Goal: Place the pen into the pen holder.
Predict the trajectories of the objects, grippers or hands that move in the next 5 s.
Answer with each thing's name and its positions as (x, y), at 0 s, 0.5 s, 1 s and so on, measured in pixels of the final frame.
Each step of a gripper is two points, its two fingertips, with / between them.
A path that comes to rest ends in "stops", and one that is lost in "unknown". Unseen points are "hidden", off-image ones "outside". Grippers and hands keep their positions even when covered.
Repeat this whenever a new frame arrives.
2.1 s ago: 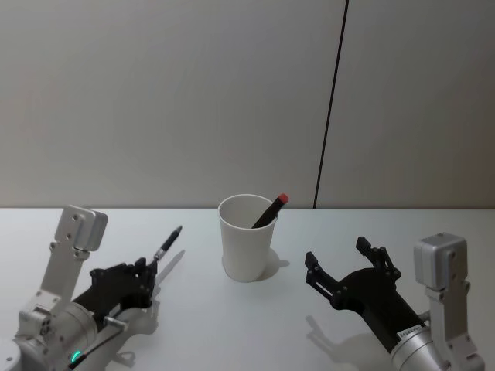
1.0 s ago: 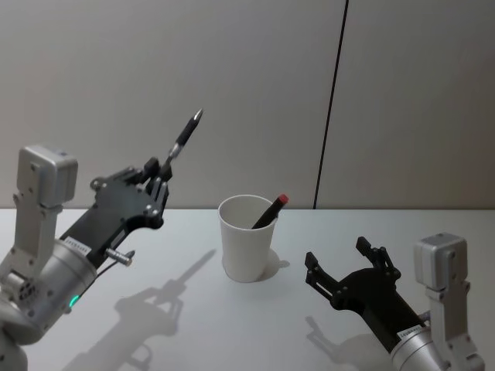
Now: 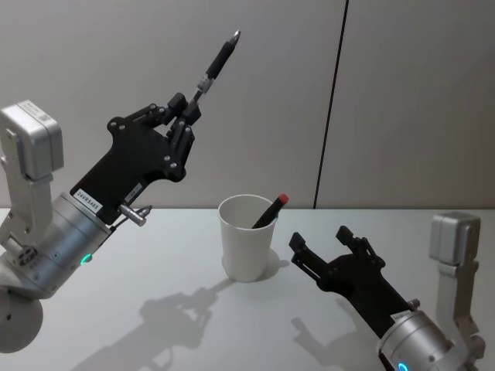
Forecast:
black ballpoint pen: (200, 90) (203, 86) (206, 95) (209, 109) (207, 111) (207, 113) (207, 115) (208, 117) (208, 119) (209, 122) (211, 123)
robot's left gripper: (182, 97)/(191, 103) (184, 91)/(193, 98) (187, 100)/(197, 106) (190, 114)/(200, 120) (186, 117)/(196, 123) (191, 119)/(200, 125) (195, 122)/(204, 128) (193, 121)/(202, 128) (189, 124)/(198, 130) (190, 127)/(199, 133) (193, 129)/(202, 136)
robot's right gripper: (298, 237)/(344, 229) (287, 211)/(327, 211) (271, 199)/(309, 202) (246, 168)/(277, 180) (245, 132)/(265, 156) (241, 102)/(258, 130) (224, 87)/(251, 110) (216, 92)/(251, 111) (207, 95)/(244, 114) (203, 92)/(240, 112) (201, 89)/(237, 110)

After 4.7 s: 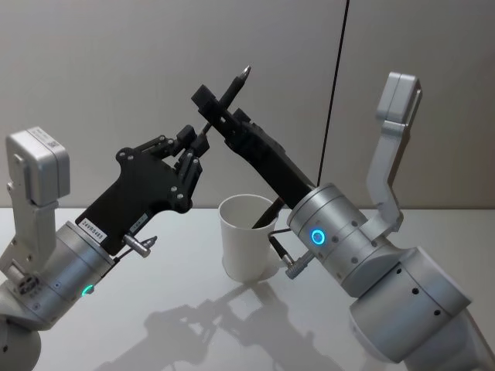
black ballpoint pen: (210, 123) (212, 124) (212, 124) (212, 124) (212, 124) (213, 123) (214, 123) (214, 123) (214, 123) (242, 107) (297, 93)
robot's left gripper: (191, 128)/(200, 134) (193, 130)/(202, 136) (193, 129)/(203, 136) (194, 129)/(203, 136) (194, 129)/(203, 136) (194, 129)/(203, 136) (194, 130)/(203, 136) (194, 130)/(203, 136) (185, 120)/(216, 140) (174, 114)/(227, 149) (170, 112)/(224, 147)
robot's right gripper: (203, 90)/(239, 110) (200, 90)/(235, 110) (198, 90)/(234, 110) (199, 87)/(236, 107) (198, 87)/(235, 107) (205, 91)/(228, 102) (216, 97)/(222, 100) (216, 97)/(222, 100) (216, 97)/(222, 100) (240, 82)/(246, 86) (304, 64)/(310, 68)

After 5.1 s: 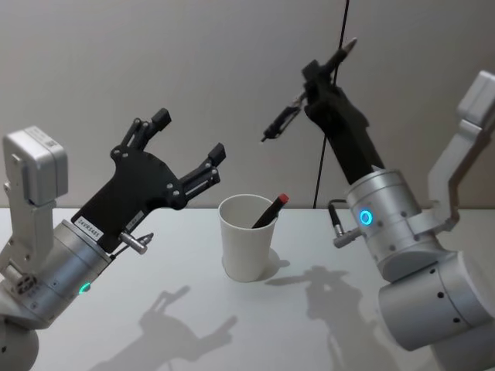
black ballpoint pen: (309, 90) (302, 117) (251, 144) (246, 141) (253, 142) (258, 147) (260, 153) (257, 163) (252, 172) hidden (258, 231)
robot's left gripper: (166, 110)/(220, 145) (119, 86)/(179, 119) (60, 57)/(129, 90) (35, 45)/(108, 78) (27, 41)/(102, 74) stops
robot's right gripper: (317, 65)/(323, 68) (306, 91)/(313, 94) (253, 118)/(261, 119) (241, 117)/(250, 116) (249, 117)/(258, 116) (262, 126)/(271, 125) (262, 129)/(271, 128) (249, 144)/(257, 142) (248, 153)/(256, 151) (236, 155)/(266, 151) (228, 153)/(280, 146)

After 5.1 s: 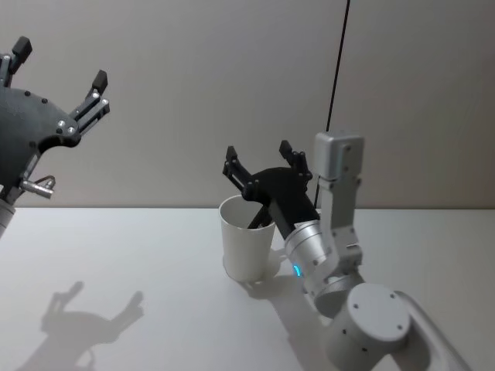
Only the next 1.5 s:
robot's left gripper: (25, 40)/(99, 73) (25, 40)/(99, 73) (27, 43)/(102, 75) (88, 152)/(146, 179)
robot's right gripper: (232, 149)/(284, 142) (271, 139)/(323, 133) (283, 140)/(335, 133) (297, 197)/(348, 186)

